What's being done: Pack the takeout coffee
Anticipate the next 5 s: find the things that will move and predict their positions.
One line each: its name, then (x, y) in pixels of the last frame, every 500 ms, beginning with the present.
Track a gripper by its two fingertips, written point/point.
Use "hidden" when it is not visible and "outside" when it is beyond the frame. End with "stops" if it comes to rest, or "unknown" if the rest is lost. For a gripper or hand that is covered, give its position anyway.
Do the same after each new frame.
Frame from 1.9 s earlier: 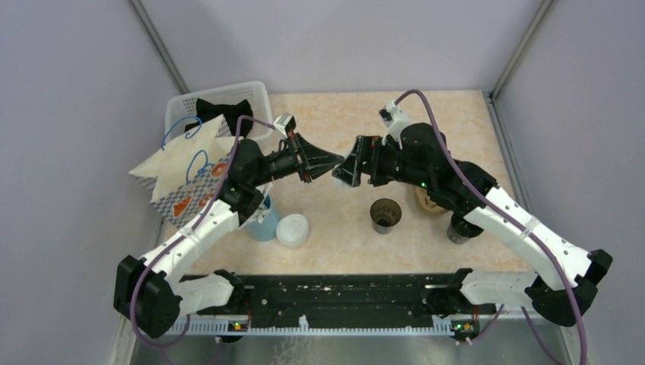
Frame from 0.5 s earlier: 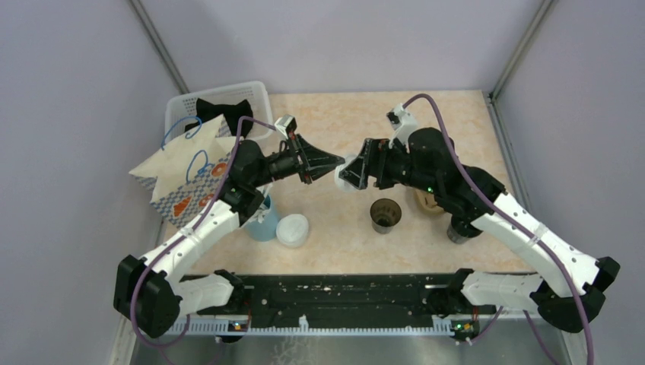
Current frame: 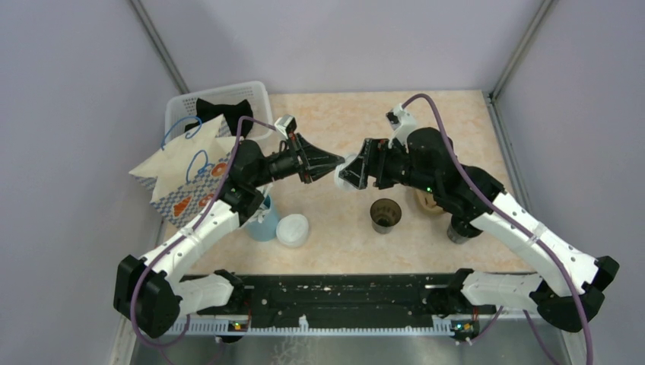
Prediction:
white plastic lid: (348, 172) (349, 173) (379, 194) (392, 207) (390, 209) stops
robot's left gripper: (344, 160)/(344, 159) (343, 169)/(343, 156) (322, 161)/(333, 152) (316, 152)/(331, 150) (316, 151)/(331, 151) (316, 152)/(332, 152) (316, 152)/(332, 153) (315, 152)/(332, 153) (316, 152)/(333, 153) (363, 194)/(380, 193) (361, 215)/(373, 212)
robot's right gripper: (342, 172)/(364, 169) (345, 173)/(367, 170) (379, 201)/(406, 198) (382, 204)/(408, 198) (377, 209)/(403, 201) (375, 210)/(400, 201) (375, 211)/(401, 203) (374, 211)/(399, 203) (371, 205)/(398, 198) (394, 189)/(415, 196) (385, 185)/(400, 190)

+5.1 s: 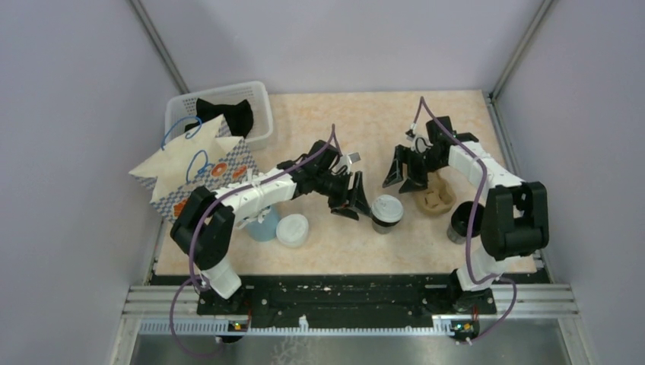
robot's left gripper: (359, 218)/(372, 214) (351, 223)/(365, 219) (350, 223)/(365, 219) (350, 223)/(364, 219) (352, 221)/(365, 218) (356, 217)/(367, 213) (365, 211)/(377, 204) (371, 205)/(381, 200) (373, 210)/(381, 207) (372, 212)/(379, 210) (371, 216)/(378, 214)
robot's right gripper: (384, 186)/(399, 191) (376, 187)/(389, 191) (375, 189)/(387, 194) (375, 191)/(386, 196) (375, 190)/(386, 194) (375, 194)/(385, 198) (385, 193)/(402, 200) (385, 210)/(405, 222) (384, 217)/(398, 232) (386, 214)/(393, 226) (389, 220)/(394, 228)

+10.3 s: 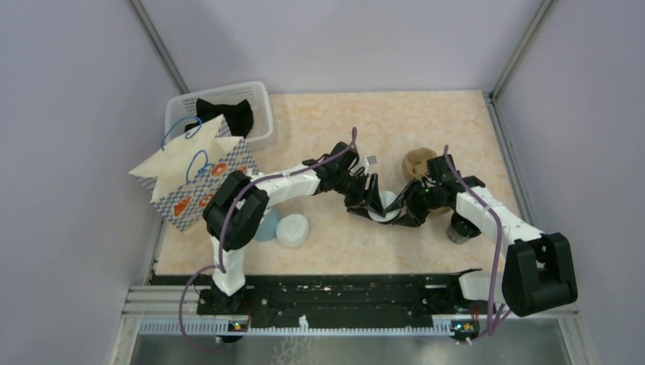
white plastic lid: (384, 207) (401, 226) (399, 243) (399, 243) (399, 243) (399, 243) (399, 243) (400, 243) (403, 242) (428, 225) (383, 186)
dark translucent coffee cup: (386, 210) (396, 205) (399, 202) (388, 194) (378, 195) (384, 205) (388, 210) stops
robot's left gripper: (374, 218)/(385, 216) (377, 214)/(389, 212) (367, 206)/(381, 207) (358, 204)/(372, 207) (338, 181)/(355, 187) (336, 180)/(353, 186) (373, 212)/(387, 232) (402, 257)/(401, 280) (405, 254)/(406, 261) (431, 250)/(431, 250) (375, 172)/(375, 172)
robot's right gripper: (384, 212)/(393, 222) (386, 206)/(403, 219) (388, 201)/(405, 211) (393, 195)/(393, 195) (376, 209)/(376, 209) (370, 214)/(384, 208) (427, 192)/(454, 197) (455, 173)/(487, 181) (452, 189)/(485, 196) (453, 182)/(490, 189) (407, 164)/(432, 167)

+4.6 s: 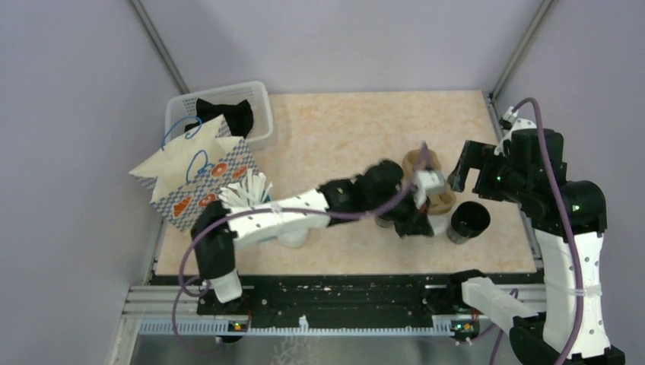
white plastic lid: (433, 221) (371, 178) (366, 176) (366, 175) (366, 176) (365, 176) (366, 175) (369, 176) (391, 198) stops
robot's left gripper: (432, 232)/(432, 232) (373, 167)/(373, 167) (367, 157)/(367, 157) (367, 157)/(367, 157) (366, 158)/(366, 158) (366, 157)/(366, 157) (366, 156)/(366, 156) (361, 167)/(363, 154) (336, 160)/(348, 152) (331, 147)/(344, 150) (332, 147)/(345, 151)
robot's right gripper: (449, 178)/(486, 185) (399, 165)/(422, 167) (363, 170)/(389, 168) (358, 171)/(384, 168) (358, 173)/(384, 170) (358, 175)/(381, 172) (358, 174)/(381, 172) (362, 176)/(385, 174) (383, 196)/(411, 193) (382, 203)/(409, 198) (379, 202)/(405, 197)

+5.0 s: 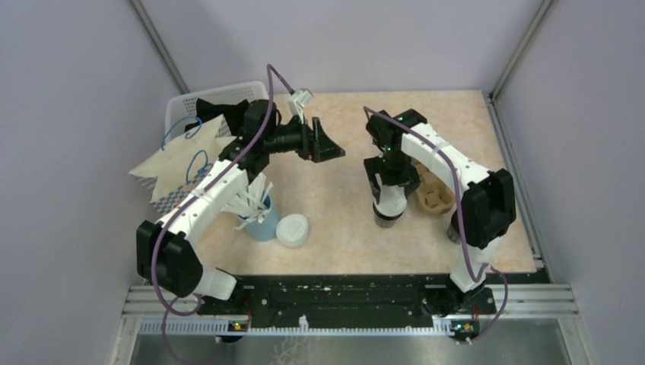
robot's left gripper: (332, 147)/(345, 151) (332, 147)/(344, 152) (332, 146)/(345, 151) (332, 146)/(345, 151) (332, 146)/(345, 152) (350, 168)/(361, 168) (366, 204)/(377, 199) (369, 206)/(379, 202) (372, 205)/(381, 200) (371, 205)/(378, 202) (370, 207)/(376, 204)
robot's right gripper: (379, 202)/(405, 197) (378, 204)/(404, 199) (378, 207)/(404, 202) (378, 208)/(404, 202) (376, 207)/(405, 201) (393, 191)/(421, 195) (394, 203)/(406, 211) (398, 198)/(407, 203) (398, 203)/(405, 208) stops

